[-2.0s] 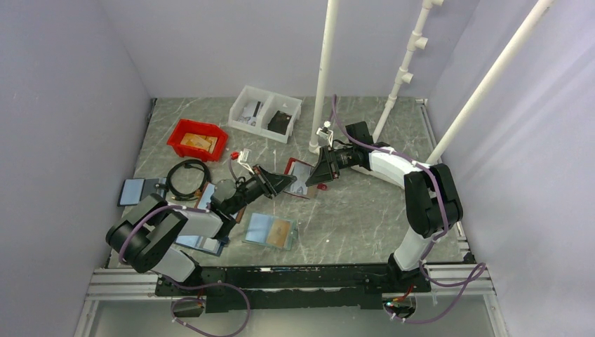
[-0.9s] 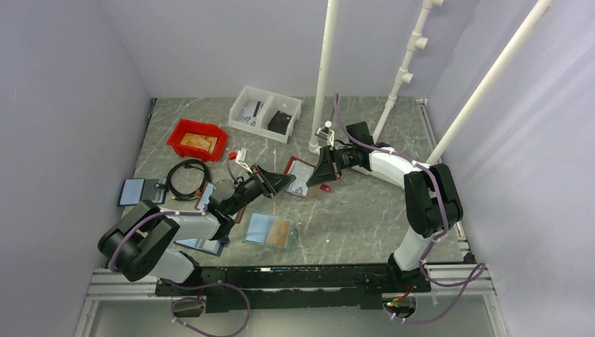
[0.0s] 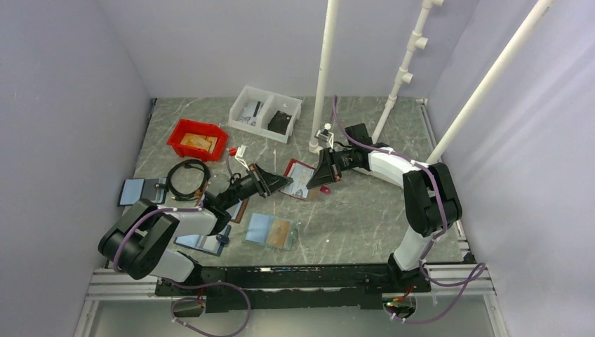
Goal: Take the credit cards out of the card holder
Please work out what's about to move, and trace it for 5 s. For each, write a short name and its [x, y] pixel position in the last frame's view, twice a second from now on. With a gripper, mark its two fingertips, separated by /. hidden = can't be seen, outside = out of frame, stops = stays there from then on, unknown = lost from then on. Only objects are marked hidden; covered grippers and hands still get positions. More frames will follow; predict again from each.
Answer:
red card holder: [301, 180] [299, 182] [299, 183] [298, 185] [297, 188] [297, 189] [294, 188] [287, 185] [281, 185] [280, 188] [299, 185]
robot's left gripper: [292, 179]/[292, 179] [287, 174]/[287, 174] [265, 176]/[278, 181] [278, 188]/[287, 191] [286, 186]/[291, 188] [293, 189]/[293, 189] [290, 187]/[290, 187] [282, 182]/[282, 182] [272, 181]/[272, 181] [279, 183]/[279, 183] [294, 181]/[294, 181]

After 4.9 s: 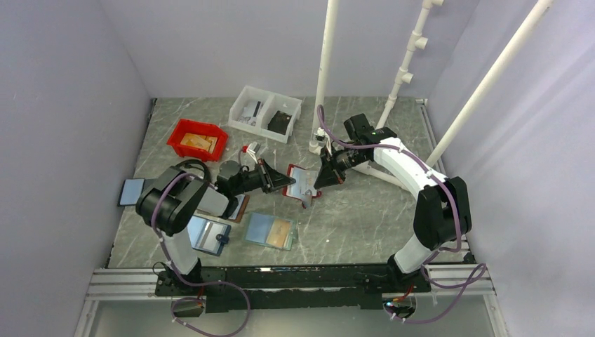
red card holder: [299, 184] [300, 190] [301, 195] stops
silver credit card: [308, 183] [308, 184] [308, 184] [306, 186] [304, 188] [304, 189] [306, 190] [274, 170] [249, 139] [243, 123] [243, 118]
robot's left gripper: [295, 180]/[295, 180] [285, 191]/[286, 191] [275, 198]/[279, 196] [254, 177]/[270, 175] [276, 186]/[287, 190] [295, 191]/[301, 194] [304, 191]/[304, 191] [275, 177]/[275, 177] [245, 133]/[245, 133] [243, 120]/[243, 120] [240, 114]/[240, 114]
robot's right gripper: [315, 186]/[315, 186] [315, 186]/[315, 186] [315, 186]/[315, 186] [312, 189]/[312, 189] [311, 191]/[311, 191] [311, 192]/[311, 192] [312, 194]/[312, 194] [315, 192]/[316, 185] [326, 196]/[327, 185] stops

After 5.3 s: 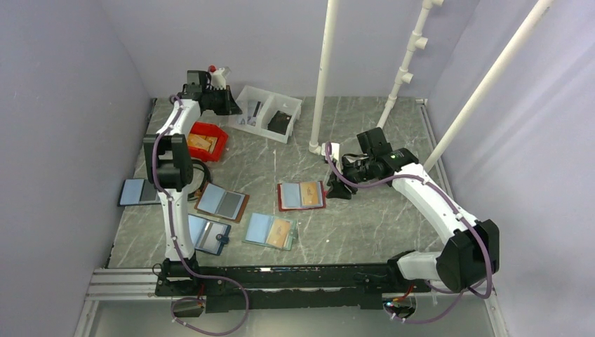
robot's left gripper: [242, 112]/[242, 112] [244, 109]/[244, 109] [246, 110]/[249, 109] [229, 97]/[243, 97] [220, 132]/[231, 124] [241, 168]/[256, 165] [253, 188]/[268, 185] [269, 194]/[285, 192] [281, 196]/[299, 195] [294, 193]/[311, 192] [294, 196]/[312, 195]

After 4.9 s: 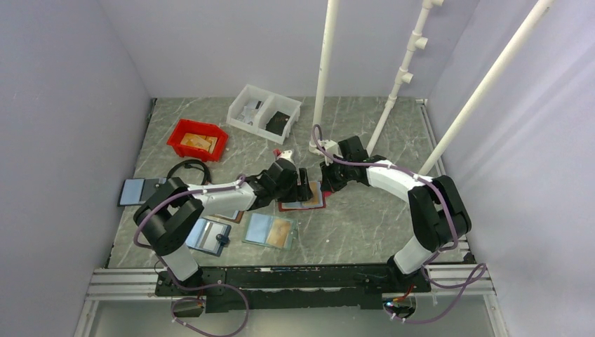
gold credit card: [310, 195] [310, 195] [309, 195] [307, 195] [306, 195] [305, 195] [304, 195] [304, 196] [304, 199] [303, 201] [299, 202]
robot's left gripper: [293, 196]/[312, 195] [294, 198]/[314, 197] [296, 198]/[316, 197] [298, 197]/[318, 197] [298, 197]/[317, 196] [299, 197]/[313, 196] [299, 197]/[311, 195] [299, 199]/[310, 196] [302, 202]/[312, 200] [301, 205]/[313, 201] [299, 207]/[312, 202]
robot's right gripper: [321, 189]/[321, 189] [321, 189]/[321, 189] [319, 191]/[319, 191] [315, 192]/[315, 192] [315, 192]/[315, 192] [315, 192]/[315, 192] [314, 192]/[316, 191] [314, 189]/[316, 187] [311, 194]/[312, 194] [306, 200]/[307, 199] [304, 204]/[305, 203]

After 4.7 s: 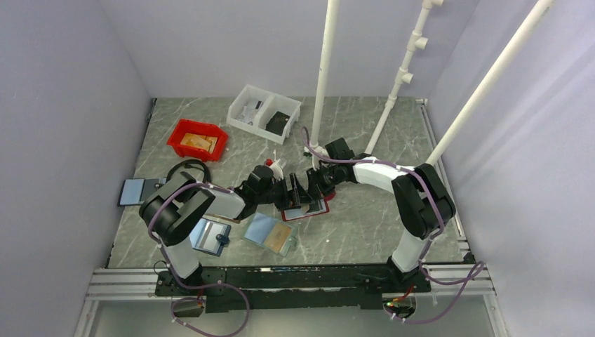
red card holder: [304, 204] [304, 204] [304, 204] [303, 204] [303, 199] [303, 194] stops
gold credit card: [301, 201] [297, 202] [295, 203] [294, 203] [295, 199] [299, 194] stops
robot's left gripper: [300, 205]/[314, 201] [297, 208]/[309, 204] [292, 208]/[300, 205] [290, 203]/[290, 203] [294, 200]/[294, 200] [296, 196]/[296, 196] [299, 195]/[299, 195] [299, 194]/[299, 194] [298, 190]/[299, 190] [296, 191]/[297, 191] [296, 195]/[296, 195]

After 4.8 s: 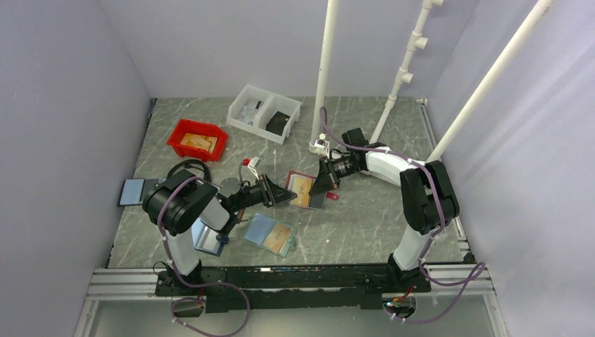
red card holder: [305, 190] [305, 191] [306, 192] [306, 191] [306, 190] [302, 195] [297, 202] stops

